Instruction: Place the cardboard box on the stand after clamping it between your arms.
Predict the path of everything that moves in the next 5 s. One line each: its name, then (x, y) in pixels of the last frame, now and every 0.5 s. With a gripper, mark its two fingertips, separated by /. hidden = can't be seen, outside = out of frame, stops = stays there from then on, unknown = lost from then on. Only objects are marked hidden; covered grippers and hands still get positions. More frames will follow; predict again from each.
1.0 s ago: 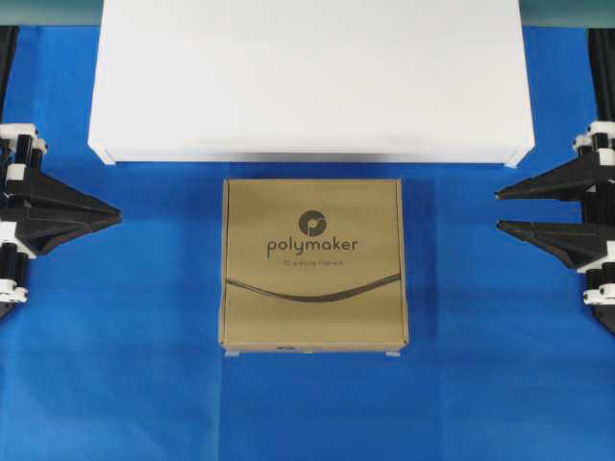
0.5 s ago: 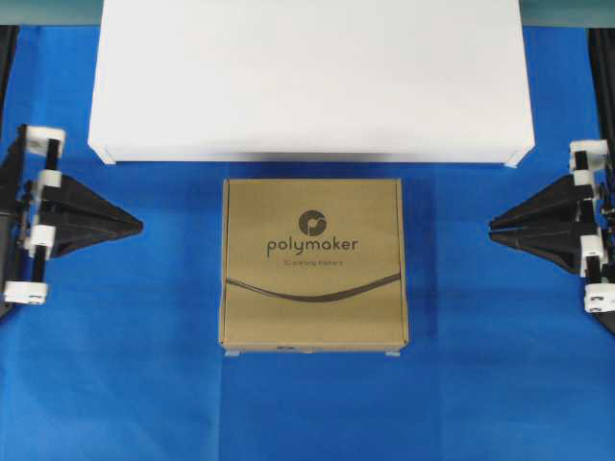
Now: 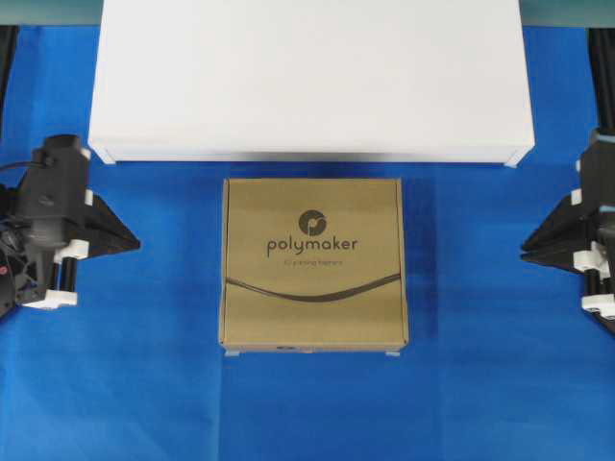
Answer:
brown cardboard box: (313, 264) (313, 264) (313, 264) (313, 264) (313, 264) (310, 264) (311, 264) (313, 260) (314, 242) (317, 216) (320, 187)
robot's left gripper: (144, 237)/(143, 244) (139, 241)/(138, 252) (138, 222)/(133, 287) (181, 235)/(176, 297) (217, 233)/(213, 293) (233, 231)/(230, 290) (238, 230)/(235, 289) (243, 228)/(241, 287) (243, 198)/(242, 265) (235, 177)/(234, 251) (234, 162)/(236, 234)
robot's right gripper: (513, 253)/(513, 251) (535, 267)/(536, 240) (528, 286)/(534, 222) (477, 289)/(484, 230) (414, 285)/(421, 227) (386, 284)/(392, 227) (385, 284)/(391, 226) (385, 281)/(389, 224) (397, 269)/(402, 205) (406, 252)/(410, 181) (406, 234)/(410, 163)

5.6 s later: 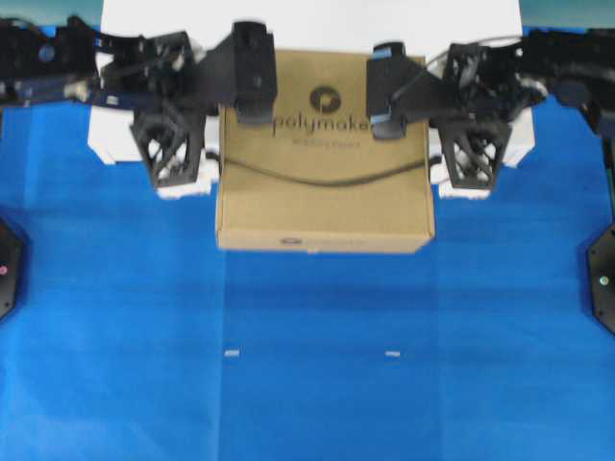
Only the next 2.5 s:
brown cardboard box: (325, 152) (321, 96) (320, 59) (317, 46) (315, 54) (320, 58)
robot's left gripper: (246, 99)/(251, 168) (239, 53)/(246, 118) outside/(260, 51) outside/(258, 51) (244, 0)/(255, 60) (245, 9)/(257, 68)
robot's right gripper: (409, 179)/(413, 114) (398, 117)/(403, 54) (402, 78)/(408, 20) (391, 56)/outside (387, 67)/(390, 11) (394, 71)/(399, 16)

